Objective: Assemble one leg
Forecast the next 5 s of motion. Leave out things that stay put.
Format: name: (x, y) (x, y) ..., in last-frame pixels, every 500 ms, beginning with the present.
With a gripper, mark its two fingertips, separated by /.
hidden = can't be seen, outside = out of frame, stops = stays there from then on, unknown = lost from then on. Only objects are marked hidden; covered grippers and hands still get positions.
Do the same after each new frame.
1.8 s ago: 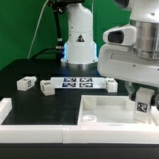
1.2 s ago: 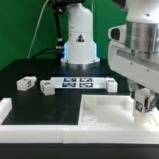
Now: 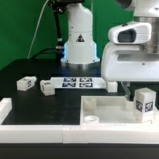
gripper: (132, 100)/outside (133, 104)/(158, 99) (139, 103)/(152, 101) (138, 101)/(152, 102) (137, 101)/(150, 104) (134, 99)/(153, 107) (129, 101)/outside (132, 103)/outside (134, 105)/outside (141, 104)/(153, 102) (138, 103)/(153, 105)

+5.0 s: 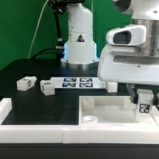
gripper: (138, 103)/(153, 105) (138, 102)/(151, 106) (134, 100)/(158, 109) (135, 102)/outside (135, 104)/outside (136, 107)/outside (137, 108)/(155, 102) (141, 106)/(152, 104) (138, 105)/(153, 106) (141, 103)/(154, 107) (140, 102)/(153, 108)

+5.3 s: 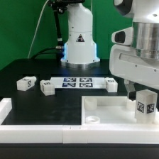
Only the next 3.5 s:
white table leg with tags: (146, 107) (146, 107) (146, 107) (146, 107) (145, 107) (144, 107) (141, 106) (139, 105)
white square tabletop: (118, 113) (118, 113) (118, 113) (117, 113) (116, 112) (115, 111) (114, 111) (112, 111)
gripper: (135, 101)/outside (134, 102)/outside (134, 105)/outside (136, 106)/outside (140, 106)/(153, 105) (136, 104)/(150, 106) (125, 101)/(137, 106) (119, 98)/(140, 109)

